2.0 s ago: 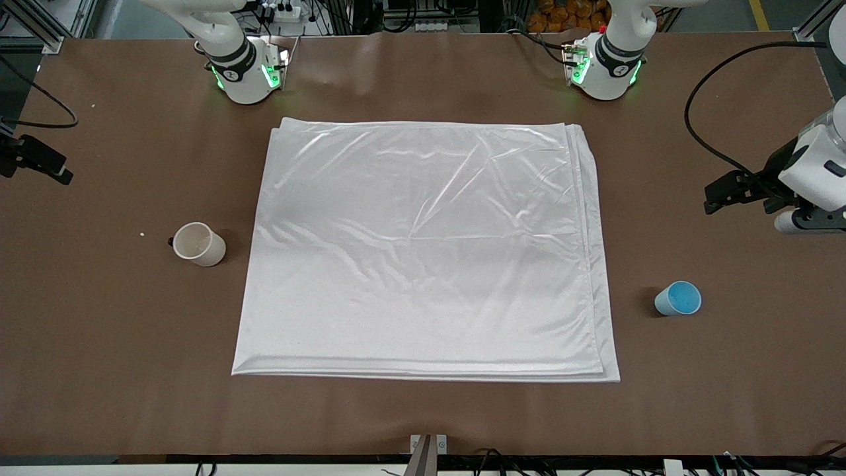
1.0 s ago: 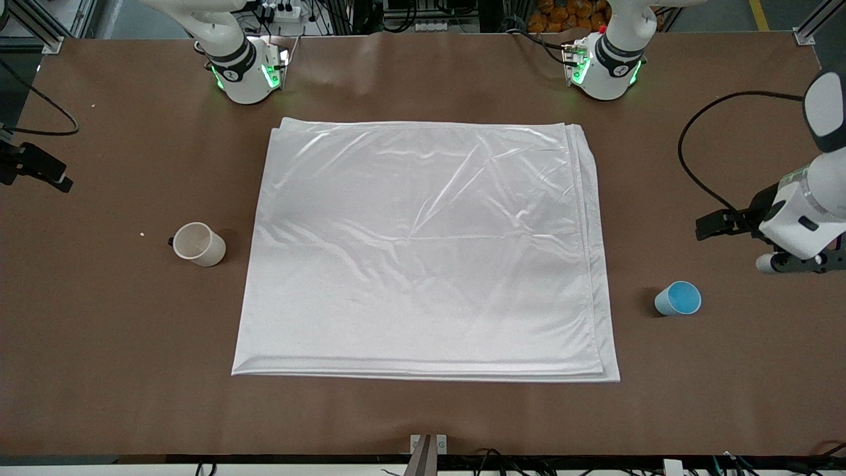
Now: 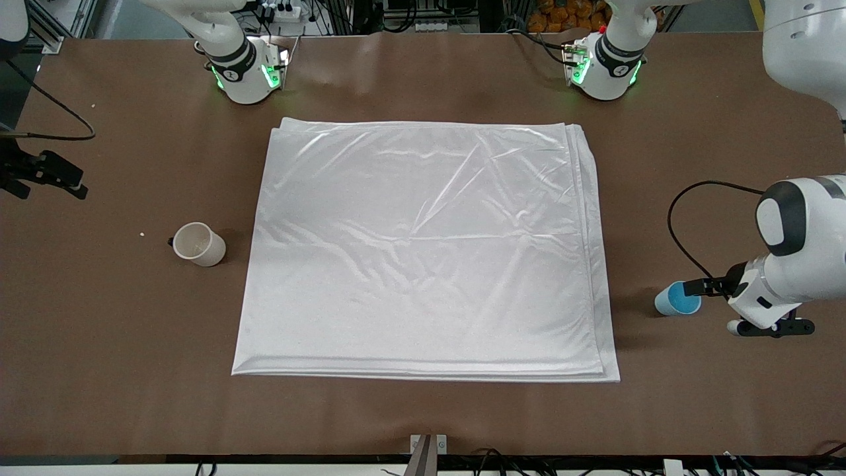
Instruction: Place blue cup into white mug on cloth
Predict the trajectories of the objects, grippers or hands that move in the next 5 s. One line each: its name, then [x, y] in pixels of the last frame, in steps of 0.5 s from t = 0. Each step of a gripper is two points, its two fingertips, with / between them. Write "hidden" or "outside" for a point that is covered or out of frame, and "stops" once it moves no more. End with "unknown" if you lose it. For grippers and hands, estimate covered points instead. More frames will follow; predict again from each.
white mug: [198, 245] [198, 245] [198, 245] [198, 245] [198, 245] [198, 245] [198, 245] [197, 249] [211, 259] [262, 254] [342, 234]
blue cup: [678, 299] [678, 299] [678, 299] [679, 302] [683, 307] [684, 310] [679, 312] [662, 312] [633, 307] [615, 304] [582, 295]
robot's left gripper: [687, 293]/[729, 291] [685, 298]/[724, 297] [677, 305]/[714, 305] [683, 308]/[696, 308] [691, 309]/[692, 309] [699, 314]/[701, 314] [697, 317]/[699, 317] [671, 314]/[673, 313] [641, 307]/[643, 307] [623, 305]/[625, 304] [599, 296]/[601, 295]
robot's right gripper: [29, 194]/[83, 194] [64, 213]/[114, 201] [89, 231]/[128, 204] [113, 265]/[134, 229] [143, 265]/[159, 231] [157, 259]/[171, 227] [167, 255]/[175, 233] [171, 250]/[173, 244] [183, 264]/[185, 257] [233, 262]/[235, 254] [316, 243]/[317, 235]

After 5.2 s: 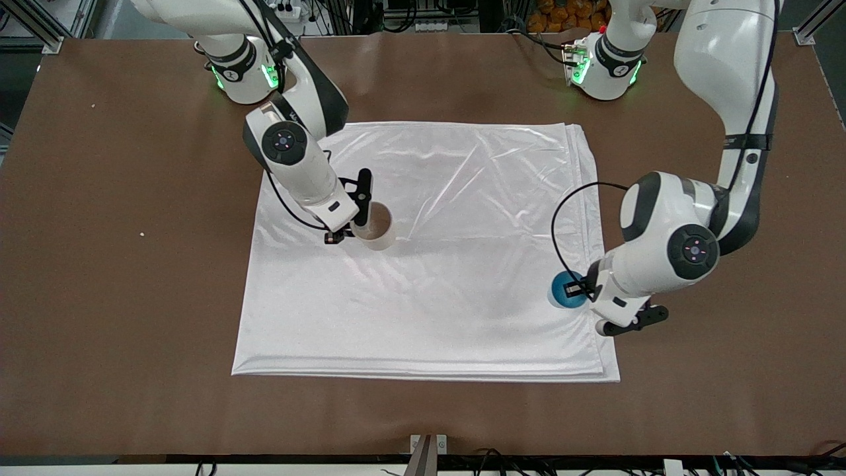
white mug: [374, 226] [393, 230] [406, 234] stops
blue cup: [568, 291] [514, 270] [469, 250] [440, 234] [422, 225] [408, 228] [405, 231] [406, 233] stops
robot's left gripper: [574, 289]/[576, 289] [516, 266]/[518, 265] [481, 249]/[483, 248] [454, 234]/[456, 233] [439, 221]/[440, 221] [417, 223]/[419, 222] [413, 225]/[415, 224] [413, 230]/[416, 229] [402, 234]/[424, 229] [398, 240]/[435, 233] [462, 274]/[500, 264]
robot's right gripper: [344, 234]/[345, 227] [371, 238]/[371, 231] [377, 241]/[377, 235] [378, 244]/[378, 235] [358, 259]/[362, 237] [286, 263]/[299, 234] [207, 246]/[230, 214] [111, 225]/[146, 197] [67, 223]/[116, 194] [40, 209]/[97, 191] [47, 199]/[102, 198]

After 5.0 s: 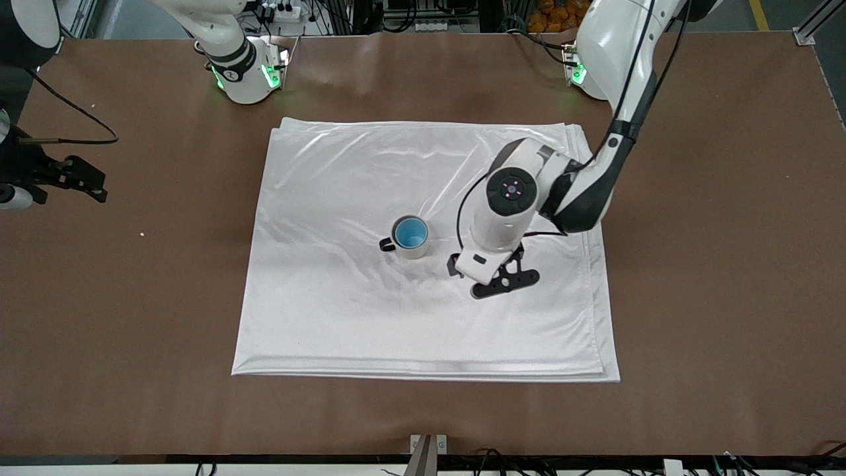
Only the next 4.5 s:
robot's left gripper: [462, 274]/[500, 264] [529, 299]/[569, 290] [611, 300]/[654, 297] [699, 266]/[745, 263] [715, 211]/[763, 211] [724, 198]/[776, 199] [732, 194]/[788, 196] [722, 192]/[778, 195] stops

